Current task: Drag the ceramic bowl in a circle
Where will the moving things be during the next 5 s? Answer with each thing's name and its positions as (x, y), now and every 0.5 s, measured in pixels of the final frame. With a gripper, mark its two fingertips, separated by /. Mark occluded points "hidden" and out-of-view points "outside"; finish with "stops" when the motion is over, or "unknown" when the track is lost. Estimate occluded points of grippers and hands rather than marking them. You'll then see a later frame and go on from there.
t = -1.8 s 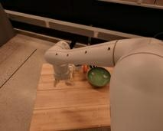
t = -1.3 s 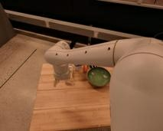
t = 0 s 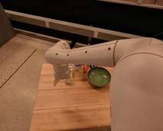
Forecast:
green ceramic bowl: (99, 77) (99, 77) (99, 77) (99, 77) (99, 77) (99, 77) (99, 77) (99, 77) (99, 77) (99, 77) (95, 77)
robot's right gripper: (56, 85)/(72, 83) (60, 72)/(75, 71) (60, 74)/(74, 72) (71, 77)/(84, 75) (77, 77)/(91, 75) (81, 76)/(94, 74) (86, 77)/(99, 75) (87, 76)/(99, 74) (83, 77)/(96, 76) (83, 81)/(91, 81) (86, 77)/(87, 77)

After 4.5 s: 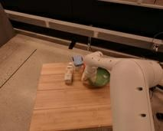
green ceramic bowl: (99, 77) (95, 77) (91, 78) (88, 78) (95, 76) (91, 79) (89, 79) (92, 76) (92, 80) (92, 82) (88, 80)
robot's right gripper: (83, 81)/(91, 81) (86, 77)/(87, 77) (81, 76)/(82, 76) (76, 77)/(77, 77) (84, 75)/(85, 75) (80, 77)/(81, 77) (76, 78)/(77, 78) (78, 75)/(79, 75) (79, 77)/(80, 77) (82, 80)/(83, 80) (76, 79)/(77, 78)

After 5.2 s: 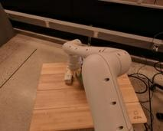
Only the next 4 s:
green ceramic bowl: (86, 79) hidden (93, 80) (93, 80) (92, 80) (91, 80) (90, 79) (91, 79) (93, 79)
robot's right gripper: (75, 77)/(76, 77) (80, 75)/(81, 75) (81, 79)/(82, 78) (76, 77)/(77, 77) (79, 75)/(80, 75) (80, 78)/(81, 77) (76, 77)/(77, 77) (77, 79)/(84, 77) (76, 80)/(89, 77)

